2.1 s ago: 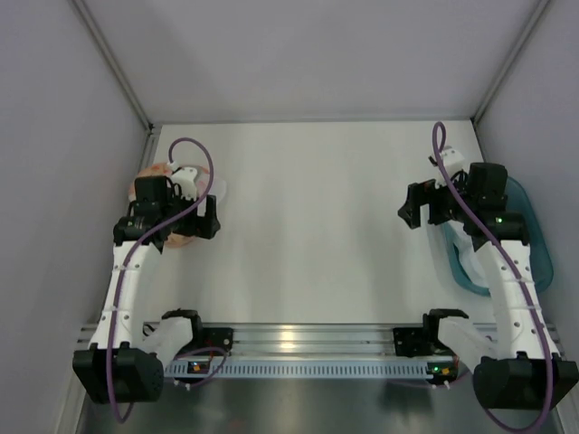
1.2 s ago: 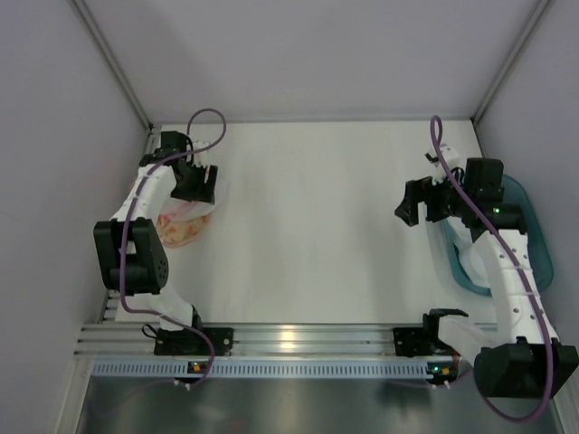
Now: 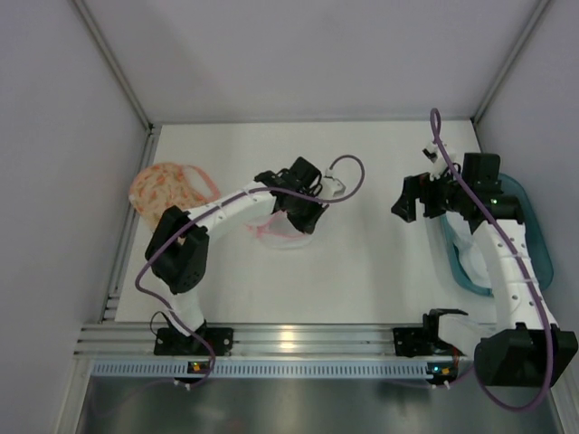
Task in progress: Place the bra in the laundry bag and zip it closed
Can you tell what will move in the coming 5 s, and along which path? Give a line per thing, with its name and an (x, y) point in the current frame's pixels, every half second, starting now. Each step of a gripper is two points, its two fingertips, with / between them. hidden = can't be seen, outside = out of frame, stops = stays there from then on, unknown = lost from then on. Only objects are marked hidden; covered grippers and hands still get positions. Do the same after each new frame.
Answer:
white mesh laundry bag with pink zipper: (280, 223) (282, 222) (282, 222) (282, 222) (290, 220) (311, 214) (297, 236) (287, 246) (282, 249) (282, 244) (273, 227)
robot's left gripper: (311, 230)/(311, 231) (293, 185)/(309, 199) (284, 190)/(297, 200) (282, 194)/(292, 202) (283, 196)/(283, 196) (295, 182)/(295, 182) (246, 218)/(247, 217) (217, 243)/(242, 231) (236, 240)/(252, 237) (253, 247)/(268, 247) (246, 222)/(259, 217)
robot's right gripper: (392, 209)/(419, 200) (382, 204)/(403, 201) (360, 203)/(377, 204) (356, 206)/(374, 208) (357, 205)/(374, 207) (358, 202)/(376, 204) (359, 200)/(376, 201) (359, 204)/(374, 204) (350, 219)/(365, 215) (375, 206)/(394, 202) (449, 188)/(472, 191)

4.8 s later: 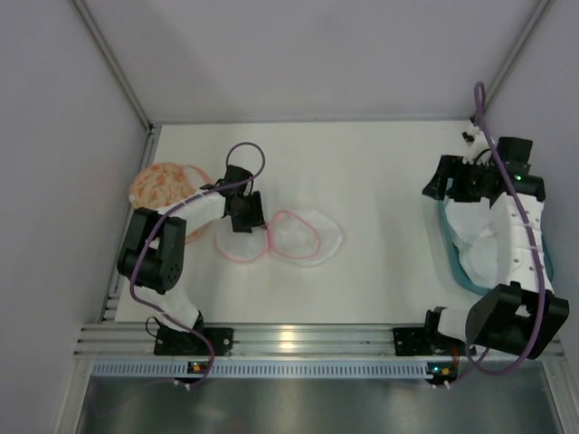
white mesh laundry bag with pink zipper: (280, 238) (263, 214) stops
white bra: (481, 235) (481, 235) (481, 235) (481, 235) (486, 227) (484, 200) (422, 194) (380, 221) (358, 228) (352, 222) (343, 222)
robot's left gripper: (251, 231)/(265, 228) (233, 218)/(247, 210) (246, 180)/(265, 174) (274, 185)/(294, 192) (267, 187)/(288, 194) (256, 175)/(280, 183) (255, 172)/(279, 179) (295, 214)/(303, 203) (312, 200)/(311, 184) (312, 201)/(310, 184) (313, 187)/(312, 184)
robot's right gripper: (423, 192)/(445, 193) (461, 194)/(484, 197) (486, 203)/(513, 203) (483, 219)/(503, 220) (490, 218)/(490, 218) (503, 179)/(503, 179) (430, 177)/(430, 177) (390, 212)/(390, 212) (371, 215)/(371, 214) (364, 201)/(364, 201) (356, 205)/(356, 205)

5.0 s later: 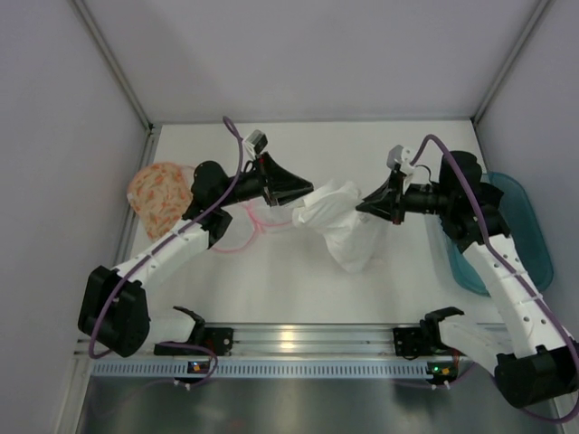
white bra: (343, 222) (343, 233) (348, 238) (359, 245) (361, 244) (361, 243) (361, 243) (359, 245) (350, 258) stops
robot's left gripper: (313, 187)/(312, 184) (304, 181)/(304, 181) (287, 185)/(289, 185) (280, 187)/(286, 188) (274, 186)/(281, 187) (243, 167)/(251, 164) (225, 157)/(233, 153) (219, 156)/(226, 151) (216, 155)/(224, 151) (219, 159)/(226, 155) (220, 164)/(227, 159)
robot's right gripper: (356, 205)/(356, 205) (356, 217)/(356, 217) (366, 209)/(366, 209) (364, 210)/(372, 212) (385, 216)/(395, 200) (369, 305)/(364, 287) (358, 314)/(353, 300) (348, 307)/(348, 307) (325, 312)/(325, 312) (340, 277)/(339, 274) (354, 209)/(360, 200)

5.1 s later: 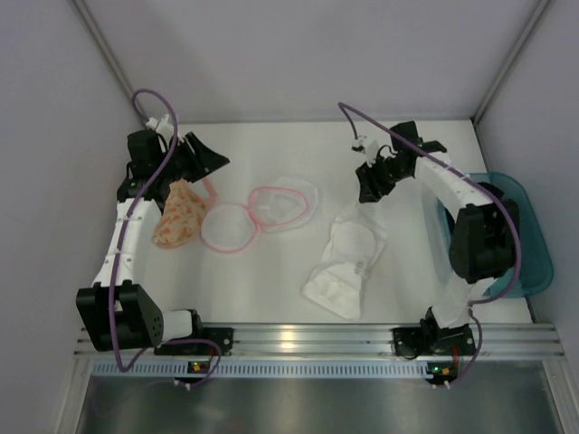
white bra: (346, 261) (346, 261) (346, 261) (349, 257) (348, 255) (344, 275) (344, 277) (344, 277) (344, 277) (344, 277) (351, 265)
robot's right gripper: (359, 202)/(366, 194) (372, 208)/(380, 202) (374, 204)/(384, 197) (377, 200)/(377, 200) (369, 209)/(369, 209) (357, 256)/(357, 254) (366, 232)/(372, 224) (373, 237)/(377, 235) (372, 238)/(374, 237) (372, 239)/(374, 238) (376, 232)/(376, 232)

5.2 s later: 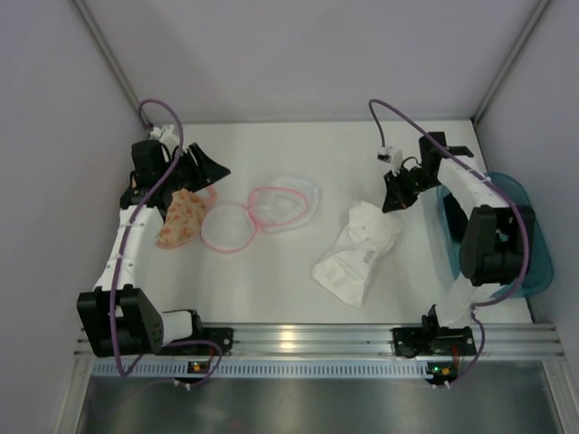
white bra: (357, 253) (351, 270) (348, 268) (352, 257) (348, 253) (349, 253) (349, 253) (349, 252) (350, 253) (348, 262) (344, 266)
robot's left gripper: (220, 175)/(228, 170) (218, 174)/(227, 170) (221, 183)/(229, 179) (270, 224)/(281, 229) (315, 254)/(315, 258) (356, 260)/(356, 260) (362, 260)/(362, 260) (366, 236)/(366, 237) (314, 246)/(314, 250) (255, 214)/(258, 216) (244, 210)/(247, 211)
robot's right gripper: (383, 211)/(383, 211) (368, 237)/(368, 237) (373, 217)/(373, 217) (373, 210)/(373, 210) (359, 208)/(359, 208) (358, 209)/(358, 209) (358, 212)/(358, 212) (362, 205)/(362, 205) (365, 205)/(365, 205) (359, 221)/(359, 221) (340, 246)/(340, 246)

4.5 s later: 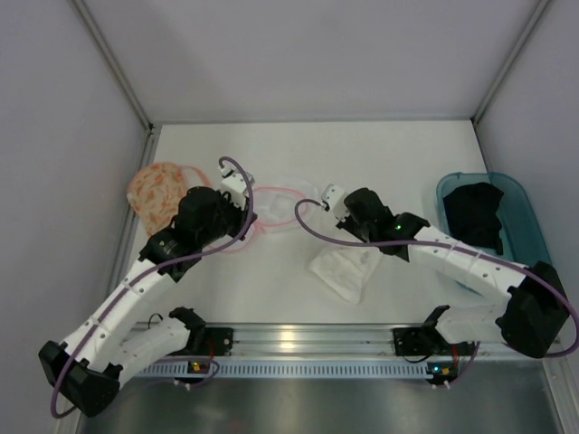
white mesh laundry bag with pink zipper: (261, 214) (261, 214) (261, 214) (261, 214) (261, 214) (261, 214) (261, 214) (261, 214) (261, 214) (265, 213) (275, 211)
white bra: (347, 263) (344, 266) (341, 270) (338, 269) (337, 268) (338, 258) (324, 216) (301, 185) (288, 183) (282, 183) (280, 181)
robot's left gripper: (253, 214)/(256, 215) (244, 210)/(247, 211) (241, 207)/(247, 209) (237, 205)/(246, 208) (238, 204)/(247, 207) (236, 204)/(246, 207) (228, 205)/(239, 206) (198, 230)/(208, 224) (201, 253)/(212, 242) (208, 243)/(216, 234) (225, 228)/(225, 228)
robot's right gripper: (359, 221)/(359, 221) (340, 249)/(340, 249) (339, 287)/(346, 258) (337, 296)/(342, 262) (341, 294)/(343, 262) (345, 273)/(345, 273) (339, 214)/(340, 214) (307, 184)/(307, 184) (292, 186)/(292, 186) (285, 184)/(286, 184) (278, 180)/(278, 179)

